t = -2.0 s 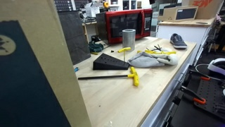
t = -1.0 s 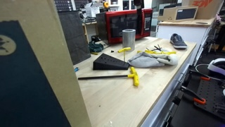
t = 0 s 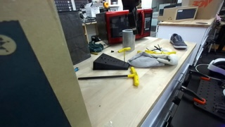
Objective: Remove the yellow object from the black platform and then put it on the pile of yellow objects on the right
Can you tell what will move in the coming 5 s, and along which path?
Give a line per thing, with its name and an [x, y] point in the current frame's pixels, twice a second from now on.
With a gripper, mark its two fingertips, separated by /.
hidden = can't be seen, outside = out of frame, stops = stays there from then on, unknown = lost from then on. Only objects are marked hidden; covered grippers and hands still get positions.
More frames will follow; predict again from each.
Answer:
small yellow T-handle hex key: [124, 52] [124, 52] [124, 52] [124, 52] [124, 52] [124, 52] [124, 52] [121, 51] [119, 49] [121, 51] [123, 52]
black wedge-shaped tool stand: [109, 63] [109, 63] [109, 63] [109, 63] [109, 63] [109, 63] [109, 63] [106, 63] [104, 62] [107, 63] [109, 64]
gripper: [136, 28]/[136, 34] [126, 33]/[128, 41] [116, 40]/[122, 46] [117, 46]/[128, 49] [121, 48]/[133, 50] [119, 49]/[130, 53] [121, 53]/[125, 55] [121, 54]/[122, 54] [119, 51]/[120, 51] [119, 52]/[120, 52] [124, 55]/[125, 55]

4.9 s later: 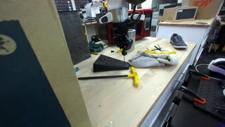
small yellow T-handle hex key: [123, 52] [123, 50] [122, 49] [122, 46] [125, 40] [135, 33] [143, 27] [150, 31] [154, 35] [153, 39] [152, 43]
gripper: [124, 55]/[125, 55] [125, 54]/[126, 55] [123, 51]/[123, 52] [123, 48]/[123, 49] [125, 43]/[124, 44] [136, 35]/[136, 36] [143, 29]/[144, 30] [152, 31]/[153, 32] [154, 36]/[156, 37] [152, 43]/[154, 43] [149, 46]/[151, 46]

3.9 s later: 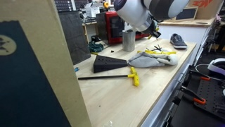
small yellow T-handle hex key: [154, 35] [153, 38] [152, 42] [151, 46] [150, 49] [149, 51] stops
gripper: [154, 35]/[156, 36] [153, 42]/[155, 43] [149, 46]/[151, 46] [150, 45]/[152, 45] [147, 44]/[157, 41] [143, 41]/[158, 42] [140, 40]/[154, 44] [134, 42]/[143, 48] [120, 45]/[120, 53] [109, 50]/[105, 59] [99, 59]/[97, 65]

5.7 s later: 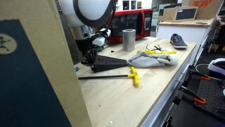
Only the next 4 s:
gripper: [94, 70]/[94, 70] [93, 66]/[93, 66] [95, 64]/[95, 64] [97, 55]/[97, 55] [110, 42]/[110, 46] [116, 28]/[115, 35] [119, 16]/[118, 22] [122, 4]/[118, 10] outside

